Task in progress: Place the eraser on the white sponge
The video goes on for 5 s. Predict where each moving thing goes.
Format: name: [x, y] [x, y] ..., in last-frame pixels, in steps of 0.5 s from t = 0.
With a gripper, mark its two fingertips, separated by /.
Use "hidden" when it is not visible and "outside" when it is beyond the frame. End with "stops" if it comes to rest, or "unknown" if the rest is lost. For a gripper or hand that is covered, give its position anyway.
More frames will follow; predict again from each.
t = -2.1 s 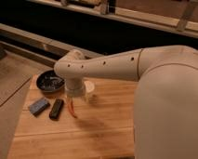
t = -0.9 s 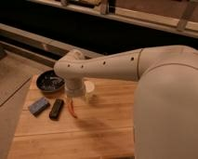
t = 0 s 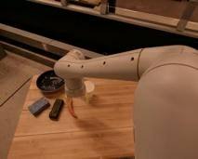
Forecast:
robot's right gripper: [69, 105]/[88, 103] [67, 96]/[86, 96] [61, 89]/[80, 88] [48, 93]/[67, 86] [43, 97]/[63, 89] [40, 98]/[59, 92] [39, 100]/[59, 95] [39, 97]/[59, 98] [40, 98]/[60, 99] [44, 103]/[63, 100] [47, 103]/[66, 99]

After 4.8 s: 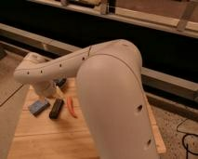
black eraser: [57, 110] [57, 110] [57, 110] [57, 110] [57, 110] [55, 105] [52, 100] [42, 95] [32, 97] [33, 97] [36, 99]
robot's right gripper: [45, 102]/[64, 98] [51, 107]/[70, 105] [49, 108]/[67, 106] [48, 110]/[66, 107] [48, 113]/[66, 110] [52, 113]/[58, 112] [53, 103]/[55, 103] [43, 95]/[45, 94] [30, 99]/[31, 98] [34, 99]/[35, 98] [36, 101]/[37, 100]

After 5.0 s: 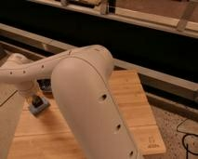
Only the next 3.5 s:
black eraser: [36, 99] [35, 101] [37, 102] stops
robot's right gripper: [36, 101]/[37, 100] [35, 104]/[36, 103] [37, 105]/[39, 104] [35, 107]/[41, 103] [29, 111]/[47, 98] [28, 112]/[48, 98] [26, 111]/[46, 97] [25, 109]/[45, 95]

